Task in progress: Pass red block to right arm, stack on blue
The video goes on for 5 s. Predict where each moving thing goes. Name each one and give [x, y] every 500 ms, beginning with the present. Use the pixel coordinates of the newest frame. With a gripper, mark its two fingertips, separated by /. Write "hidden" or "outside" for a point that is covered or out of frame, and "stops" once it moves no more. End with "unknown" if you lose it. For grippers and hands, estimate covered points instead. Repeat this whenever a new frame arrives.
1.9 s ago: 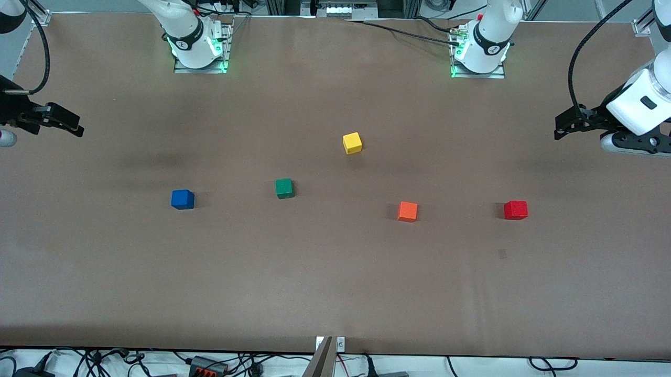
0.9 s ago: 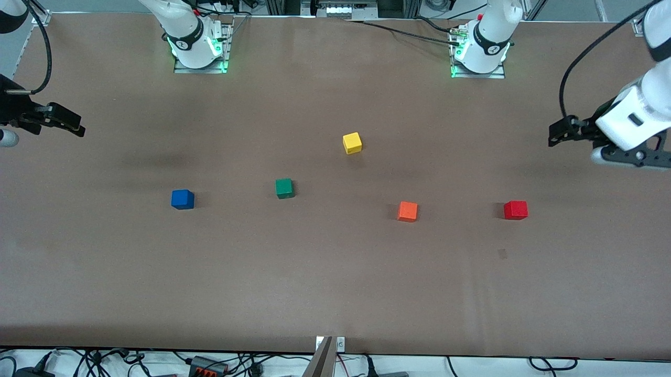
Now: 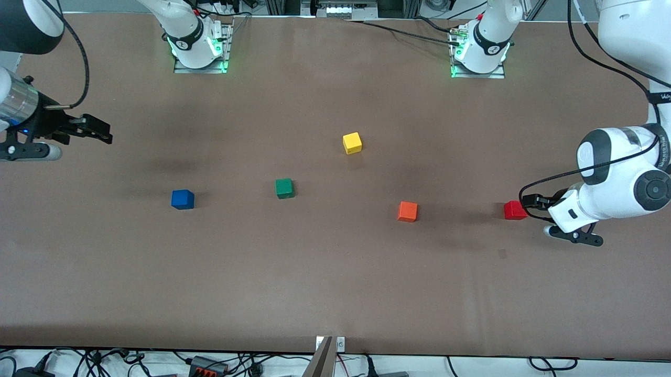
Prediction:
red block: [516, 210] [516, 210] [508, 208] [501, 206] [472, 207] [432, 201] [391, 188] [353, 175] [330, 172] [317, 168] [316, 168]
robot's left gripper: [523, 205]/[554, 212] [512, 208]/[540, 212] [506, 212]/[530, 216] [499, 207]/[515, 211] [470, 205]/[484, 218] [425, 193]/[431, 212] [387, 176]/[389, 198] [349, 163]/[348, 187] [326, 161]/[325, 185] [312, 157]/[313, 180] [311, 157]/[311, 180]
robot's right gripper: [69, 141]/[108, 140] [77, 144]/[115, 143] [82, 144]/[119, 143] [103, 141]/[136, 139] [162, 150]/[182, 147] [205, 160]/[210, 160] [245, 164]/[244, 165] [265, 167]/[257, 167] [298, 165]/[296, 165] [316, 175]/[319, 179] [316, 169]/[319, 173]

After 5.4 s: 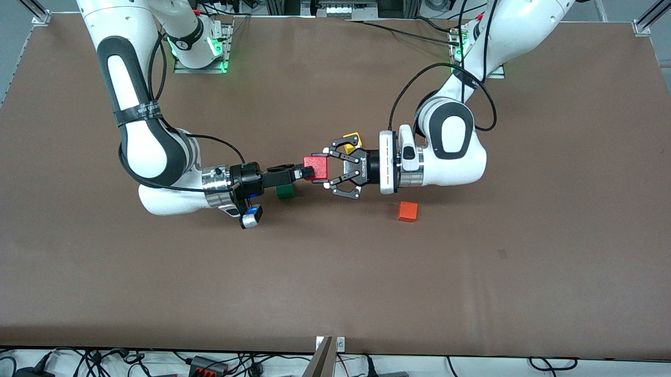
red block: [316, 168] [316, 168] [316, 168] [315, 169] [270, 179] [224, 185] [178, 190] stops
robot's left gripper: [311, 157]/[312, 180] [311, 157]/[312, 180] [311, 158]/[312, 181] [317, 151]/[318, 190] [337, 155]/[337, 195] [372, 158]/[368, 196] [398, 171]/[397, 206] [420, 181]/[422, 214] [438, 184]/[441, 216] [455, 184]/[460, 215] [475, 179]/[484, 209]
robot's right gripper: [311, 167]/[314, 170] [316, 165]/[318, 168] [318, 165]/[319, 167] [315, 165]/[318, 166] [262, 178]/[271, 176] [183, 187]/[200, 184] [163, 190]/[180, 187] stops

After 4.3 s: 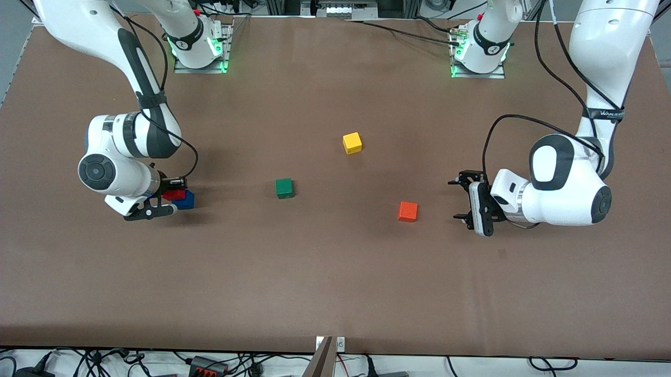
robot's left gripper: [449, 184]/[454, 215] [466, 183]/[473, 213] [496, 171]/[506, 200] [524, 165]/[542, 190] [528, 158]/[554, 177] [531, 150]/[565, 158] [548, 158]/[589, 160] [554, 147]/[595, 148] [545, 144]/[586, 147] stops
robot's right gripper: [163, 189]/[180, 187] [165, 190]/[182, 188] [154, 190]/[183, 187] [131, 186]/[163, 184] [102, 187]/[138, 185] [68, 180]/[109, 180] [36, 169]/[76, 172] [9, 155]/[51, 158] [22, 147]/[65, 149] [37, 131]/[78, 133] [37, 126]/[78, 129]

